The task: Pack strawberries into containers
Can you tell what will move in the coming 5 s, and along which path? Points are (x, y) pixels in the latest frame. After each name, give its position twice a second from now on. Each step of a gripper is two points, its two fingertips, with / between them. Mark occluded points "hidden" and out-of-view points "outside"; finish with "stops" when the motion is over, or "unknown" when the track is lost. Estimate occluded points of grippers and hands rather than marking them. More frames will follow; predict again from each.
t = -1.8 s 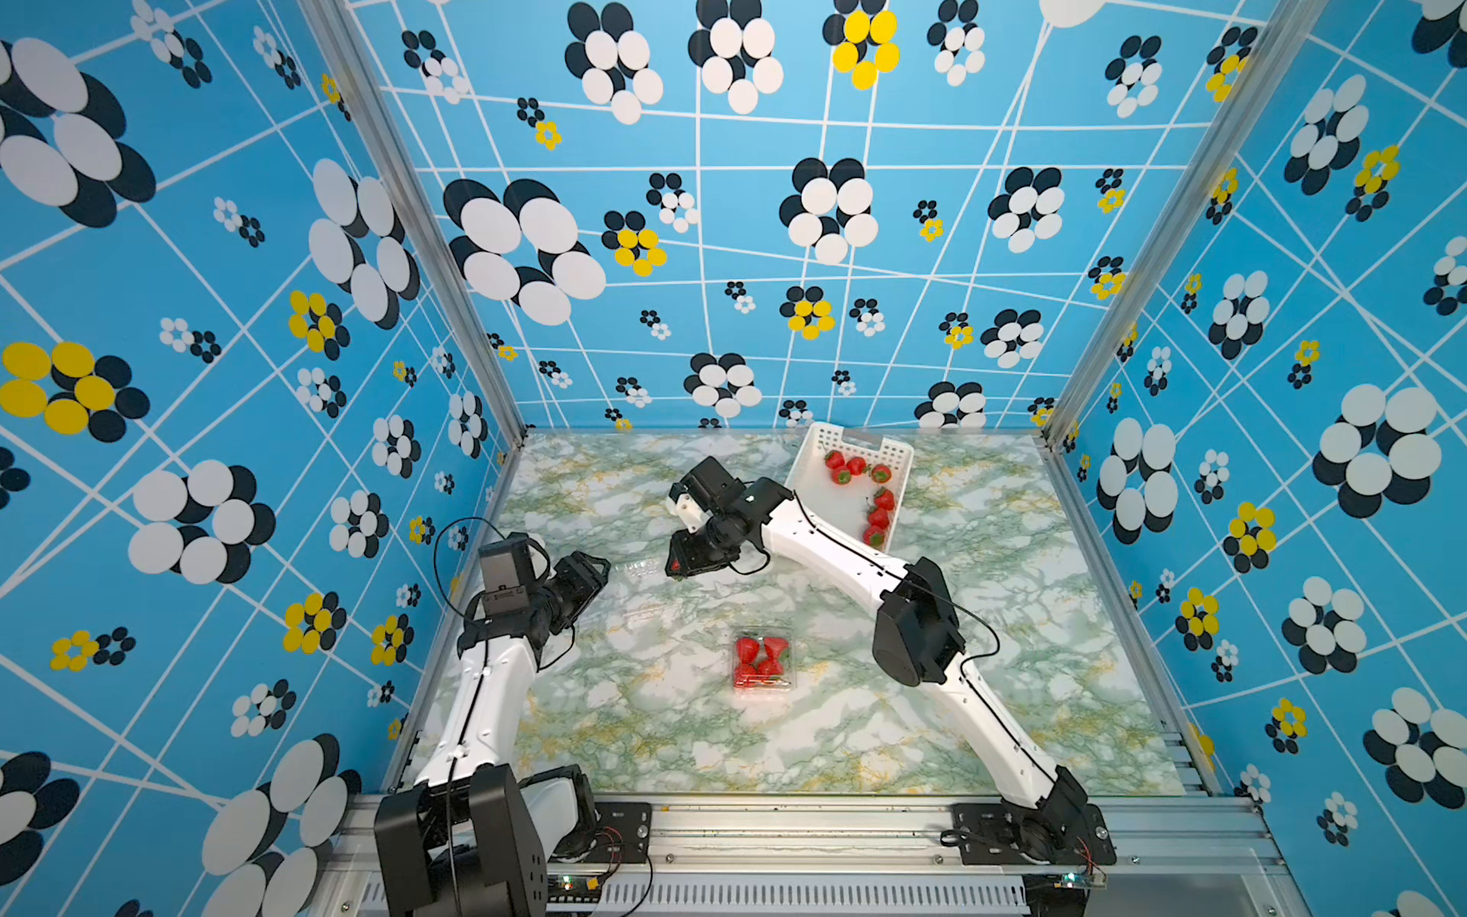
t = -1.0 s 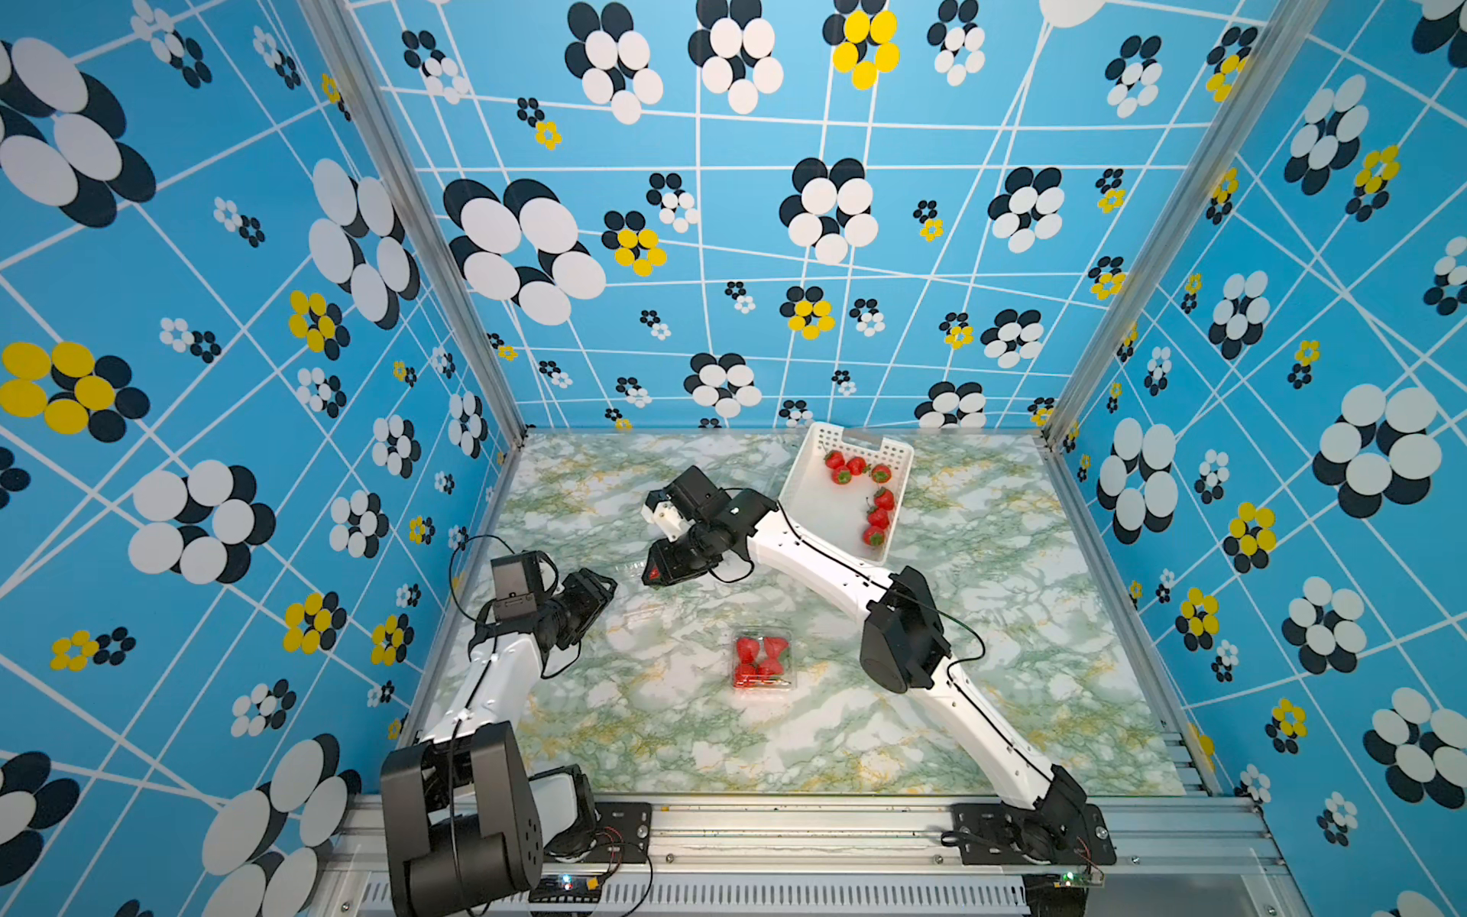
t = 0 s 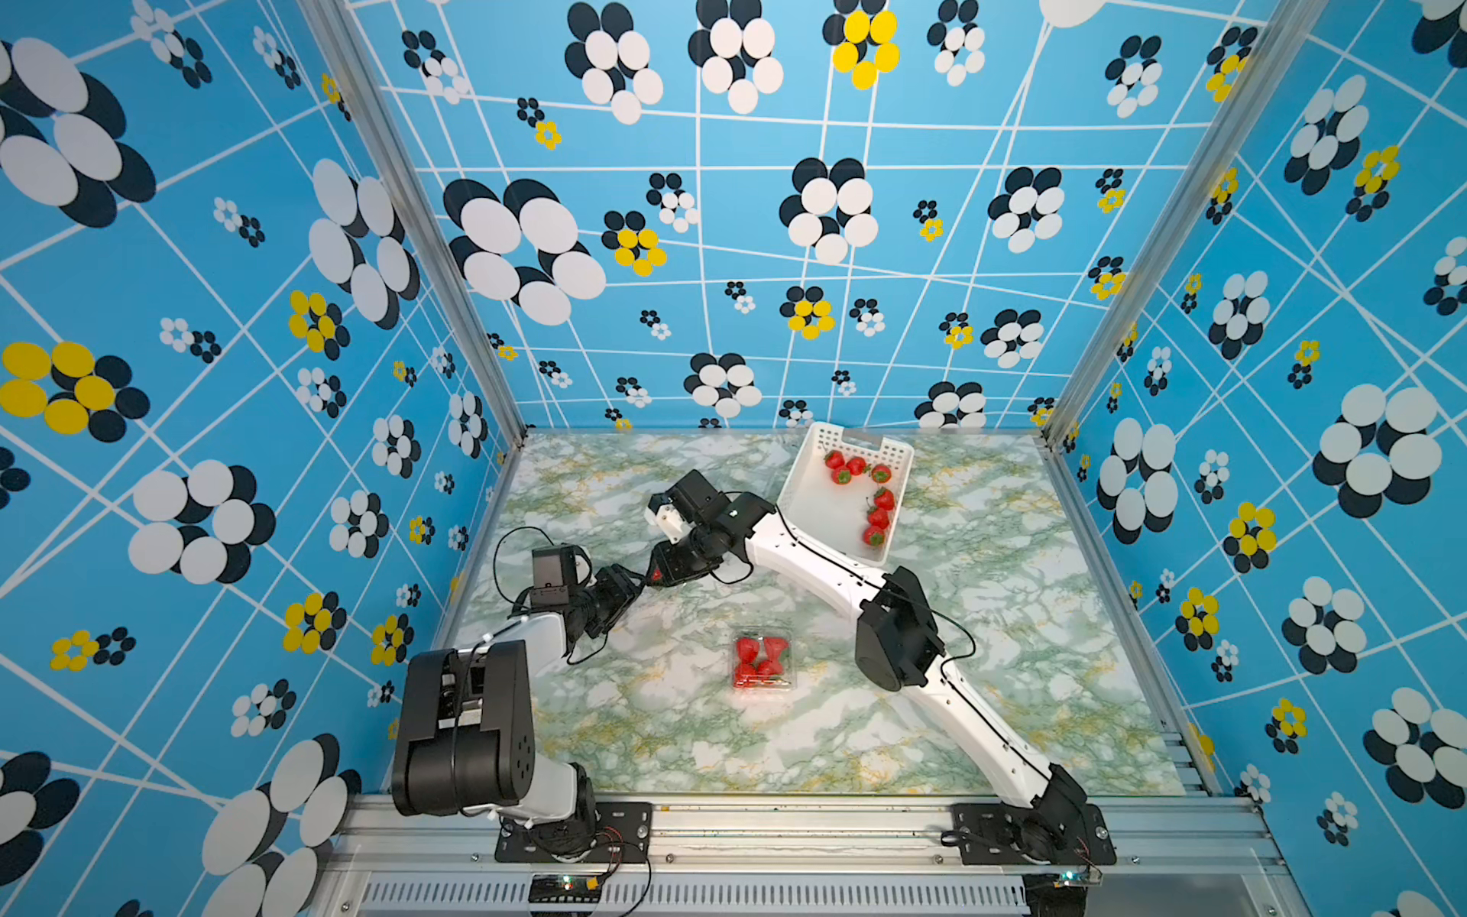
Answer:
left gripper: (639, 573)/(644, 582) (645, 572)/(649, 581) (650, 571)/(655, 580) (658, 564)/(663, 574) (667, 557)/(671, 566) (682, 549)/(686, 558) (722, 542)/(726, 551) (740, 536)/(745, 545) (735, 530)/(740, 540) (727, 530)/(731, 539) (692, 533)/(696, 542)
right gripper: (646, 575)/(656, 587) (657, 572)/(667, 584) (667, 569)/(679, 581) (709, 538)/(720, 550) (758, 500)/(768, 513) (804, 474)/(815, 487) (836, 491)/(853, 504) (853, 507)/(876, 516) (857, 516)/(879, 520) (858, 518)/(877, 520) (819, 505)/(834, 512)

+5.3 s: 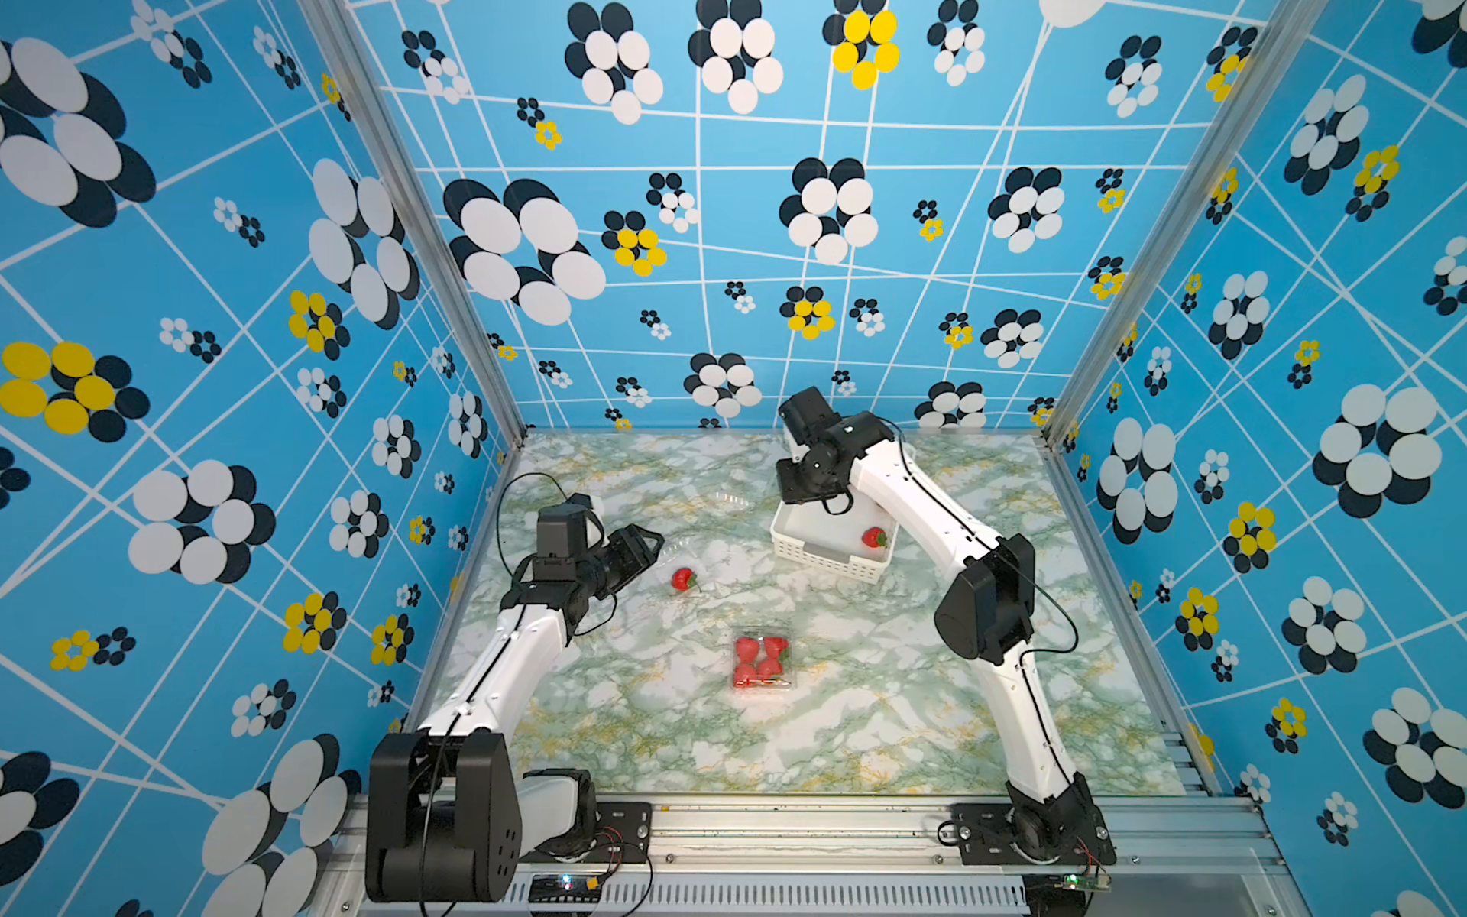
left gripper: (660, 534)/(665, 543) (656, 545)/(661, 554) (653, 556)/(657, 565) (649, 566)/(653, 575) (659, 565)/(663, 574) (699, 548)/(703, 558) (756, 522)/(761, 531) (767, 518)/(772, 527) stops
right gripper: (782, 493)/(793, 504) (750, 517)/(762, 527) (717, 540)/(730, 550) (685, 564)/(699, 573) (700, 544)/(713, 556) (763, 515)/(781, 527) (850, 505)/(875, 512) (856, 531)/(886, 532) stops

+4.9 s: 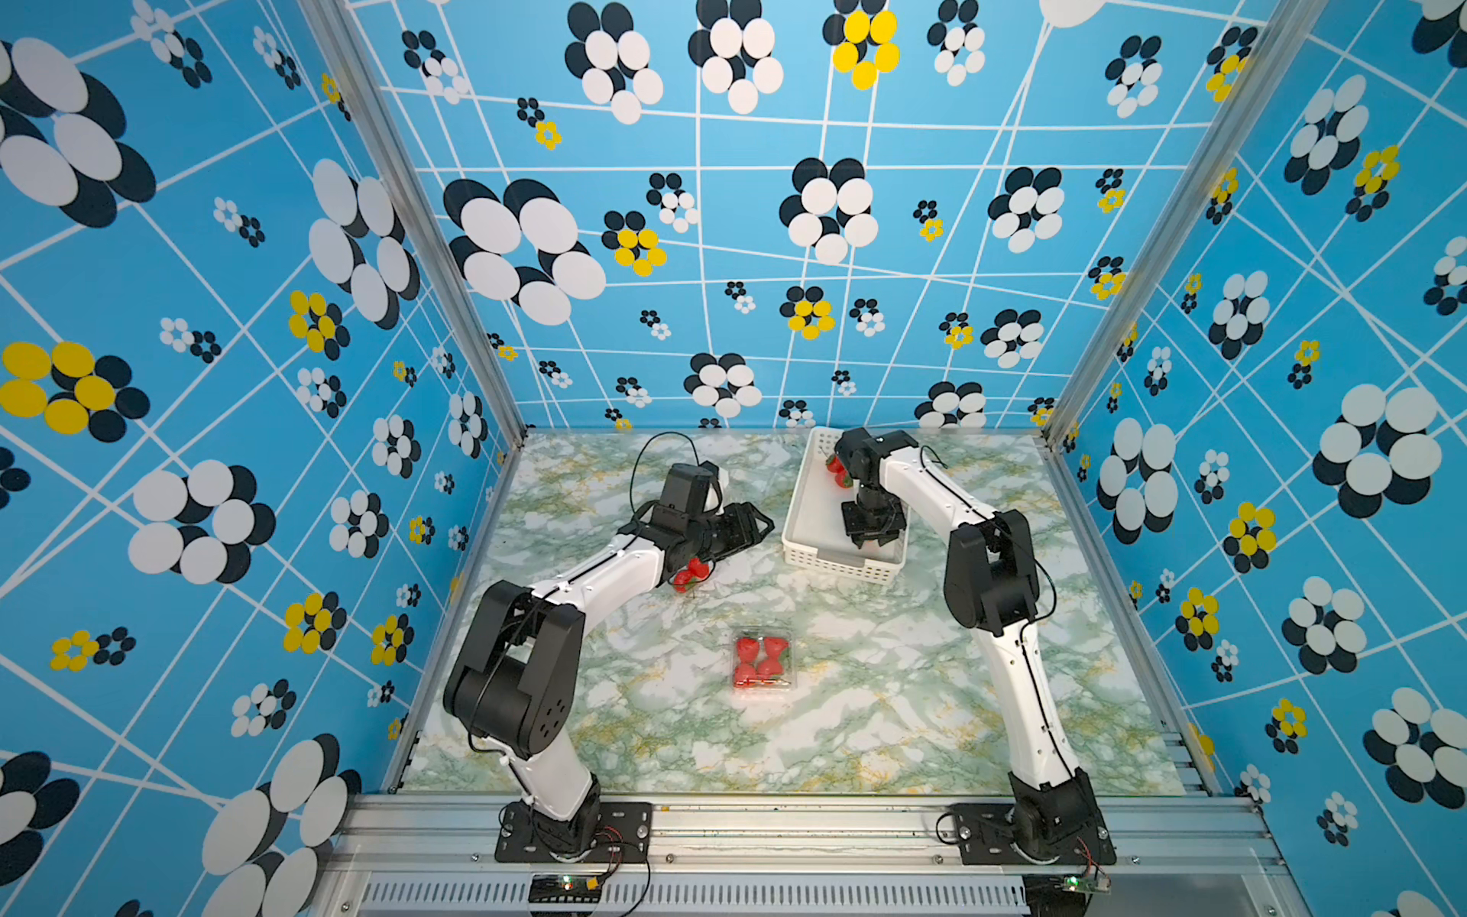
red strawberry: (871, 536) (866, 534) (860, 530) (860, 527) hidden hidden hidden hidden hidden (688, 562) hidden
left gripper: (770, 518)/(775, 527) (768, 520)/(773, 530) (766, 520)/(768, 530) (763, 520)/(768, 530) (753, 521)/(757, 530) (718, 522)/(723, 531) (685, 534)/(690, 543) (662, 552)/(667, 562) stops
right gripper: (857, 541)/(883, 541) (853, 539)/(878, 536) (848, 530)/(871, 532) (848, 527)/(869, 532) (843, 512)/(862, 518) (807, 505)/(823, 513) (747, 526)/(760, 535) (683, 557)/(694, 566) stops

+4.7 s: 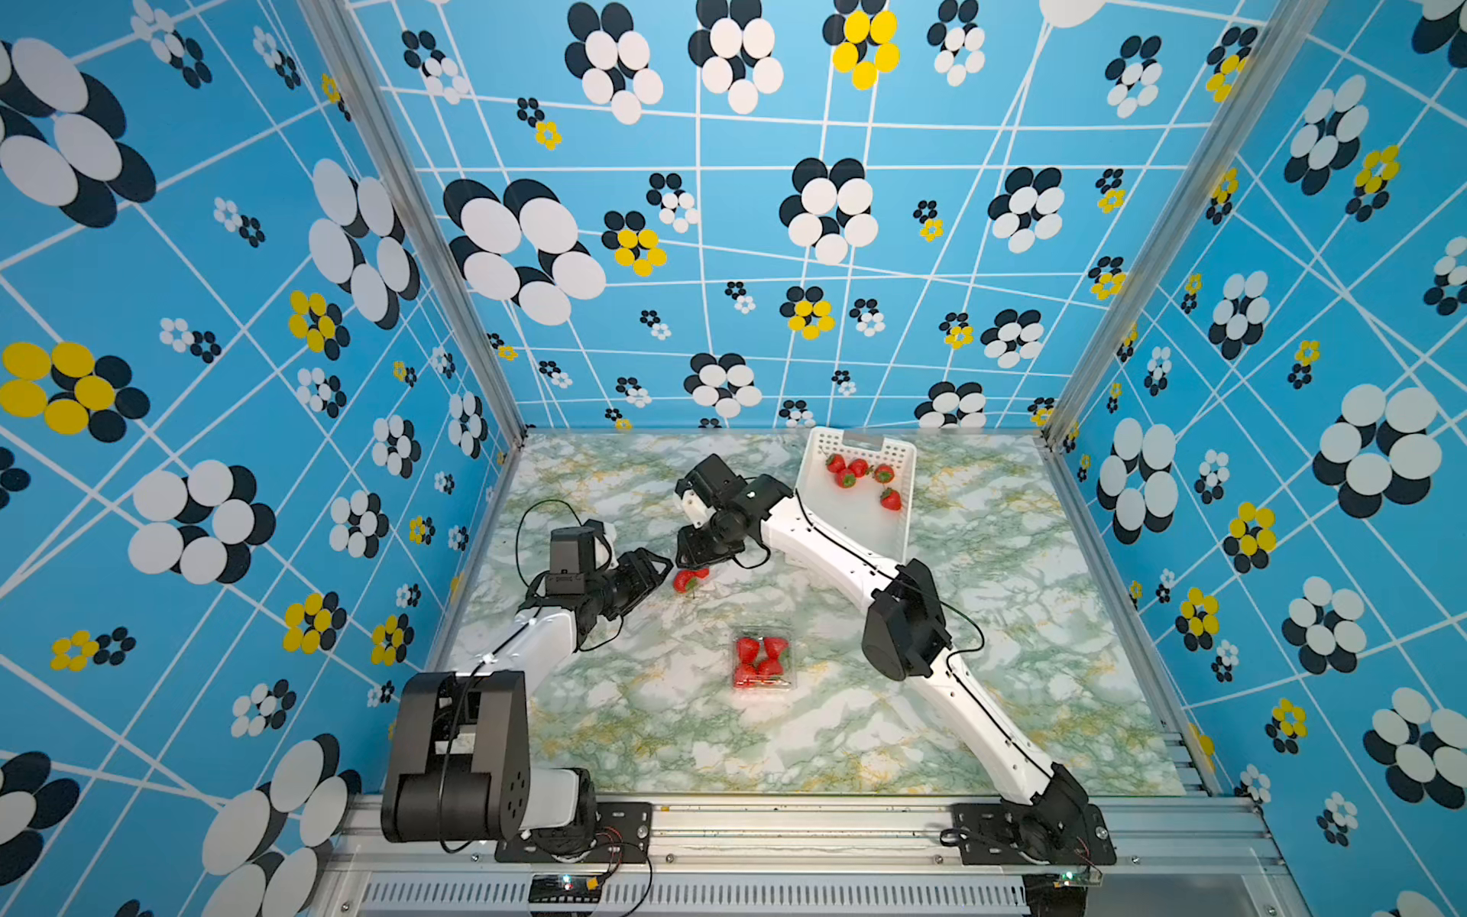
left gripper: (669, 557)/(674, 566) (671, 559)/(675, 568) (672, 559)/(676, 569) (667, 558)/(672, 567) (660, 555)/(665, 564) (674, 549)/(679, 558) (713, 530)/(718, 540) (735, 519)/(739, 528) stops
right gripper: (676, 559)/(688, 571) (675, 564)/(686, 574) (674, 566)/(685, 575) (672, 565)/(685, 576) (668, 558)/(683, 573) (721, 526)/(734, 541) (813, 499)/(835, 510) (860, 497)/(888, 502) (869, 506)/(896, 506) (864, 506)/(891, 507) (857, 503)/(886, 507)

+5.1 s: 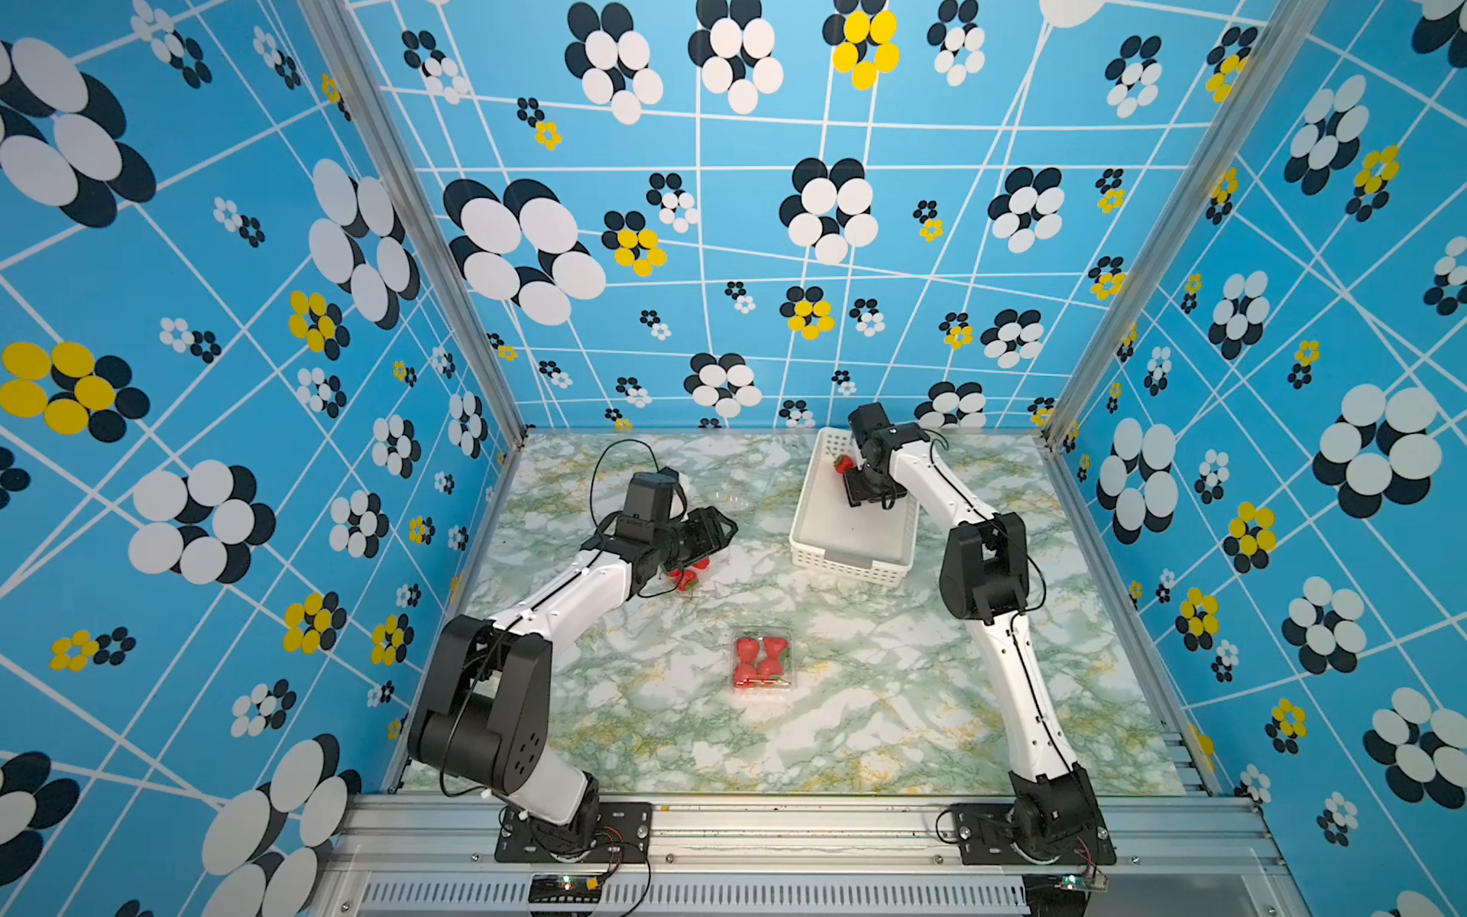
left gripper: (733, 520)/(738, 530) (731, 523)/(736, 532) (729, 523)/(733, 532) (722, 518)/(727, 527) (681, 523)/(686, 532) (650, 549)/(655, 558) (636, 557)/(640, 567) stops
right gripper: (855, 502)/(885, 507) (855, 500)/(883, 504) (855, 500)/(883, 504) (860, 500)/(885, 507) (811, 487)/(827, 494) (731, 528)/(745, 536) (689, 555)/(703, 564) stops

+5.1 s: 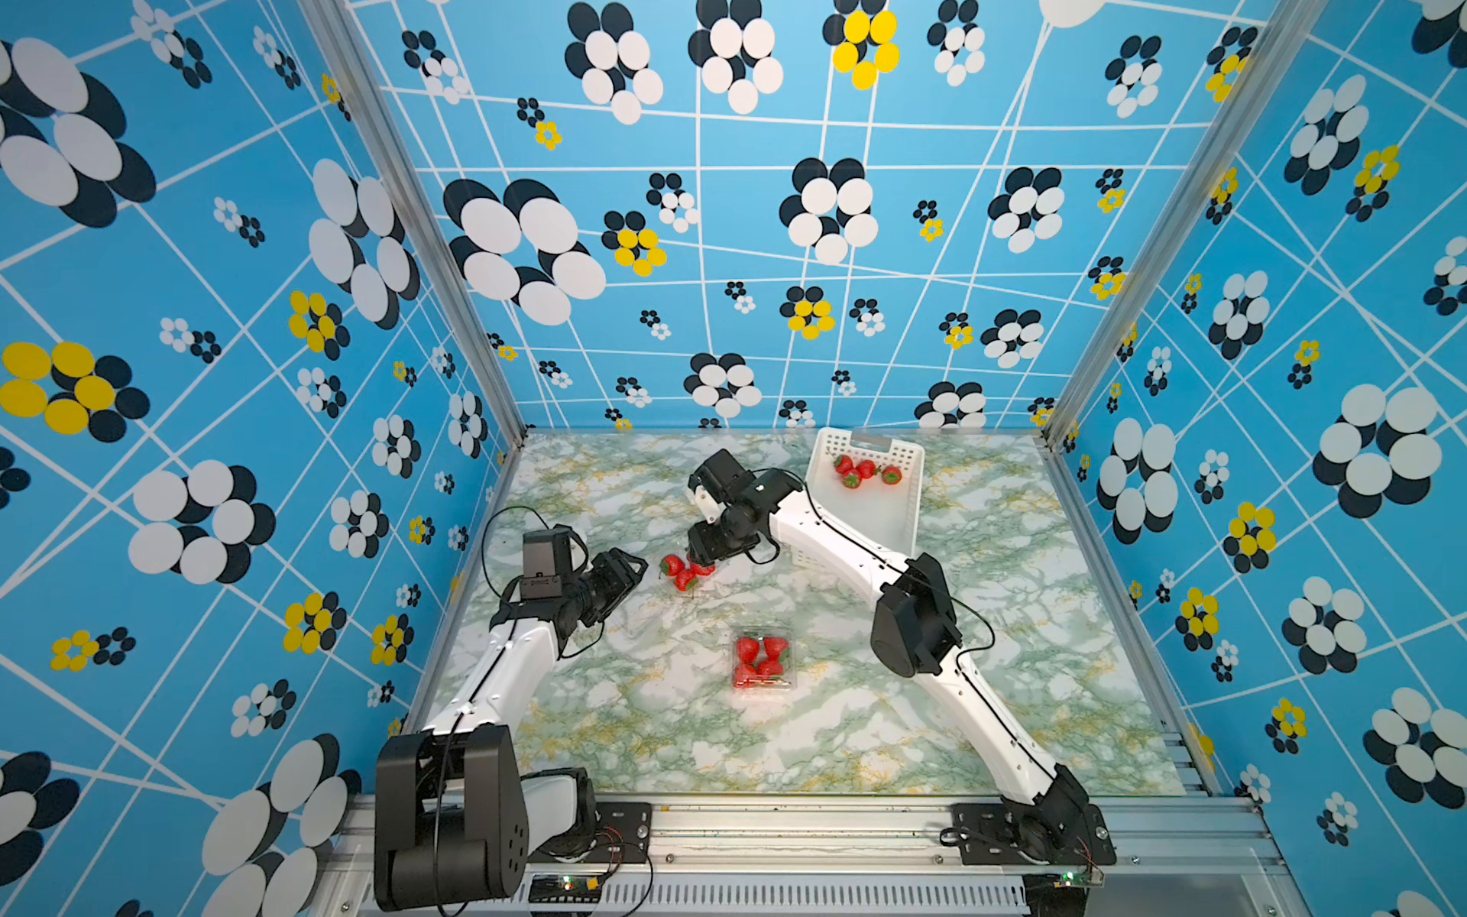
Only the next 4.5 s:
left gripper: (644, 559)/(649, 569) (644, 559)/(649, 569) (646, 559)/(651, 569) (646, 559)/(651, 569) (646, 560)/(651, 569) (646, 566)/(650, 575) (644, 587)/(649, 597) (642, 602)/(647, 611) (639, 613)/(643, 622) (639, 617)/(642, 626)
right gripper: (690, 555)/(706, 566) (708, 557)/(722, 571) (706, 559)/(720, 573) (700, 557)/(711, 569) (696, 562)/(707, 574) (698, 561)/(707, 572) (713, 545)/(722, 554) (719, 539)/(727, 548) (714, 552)/(721, 562) (708, 552)/(715, 562)

